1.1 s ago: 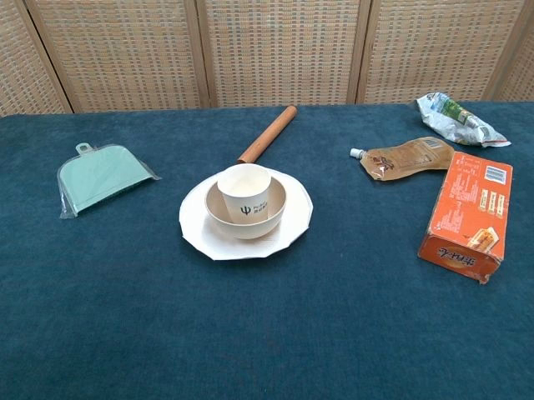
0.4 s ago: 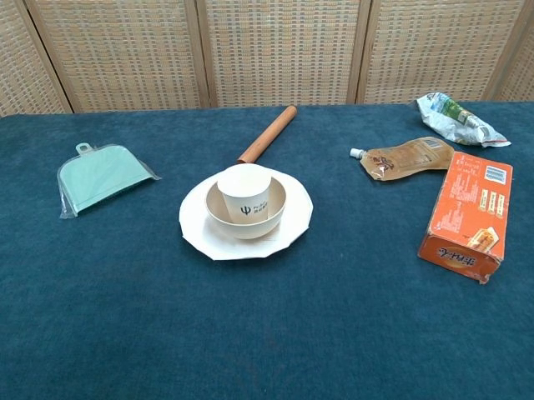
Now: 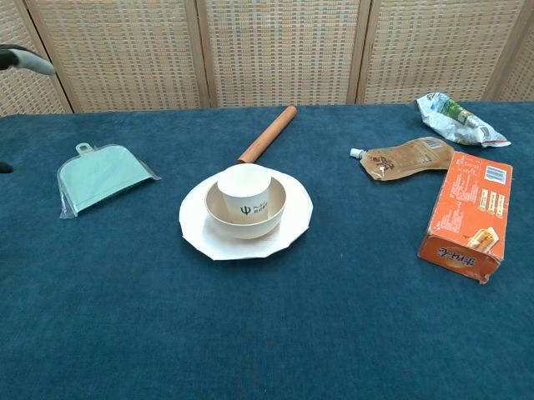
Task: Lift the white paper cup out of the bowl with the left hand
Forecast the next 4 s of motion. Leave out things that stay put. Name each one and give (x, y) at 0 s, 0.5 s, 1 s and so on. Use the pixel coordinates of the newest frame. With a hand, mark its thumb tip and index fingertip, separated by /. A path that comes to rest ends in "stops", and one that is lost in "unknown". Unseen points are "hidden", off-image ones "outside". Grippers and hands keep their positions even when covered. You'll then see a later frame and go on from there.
white paper cup: (246, 196) (246, 196) (246, 196) (249, 193) (217, 144) (155, 146) (127, 175) (128, 189) (128, 201)
left robot hand: (12, 169)/(53, 72) (151, 184)/(199, 122) (211, 204)/(251, 155) (237, 198)/(262, 168) (203, 147)/(228, 115) (140, 148)/(165, 115) outside outside outside

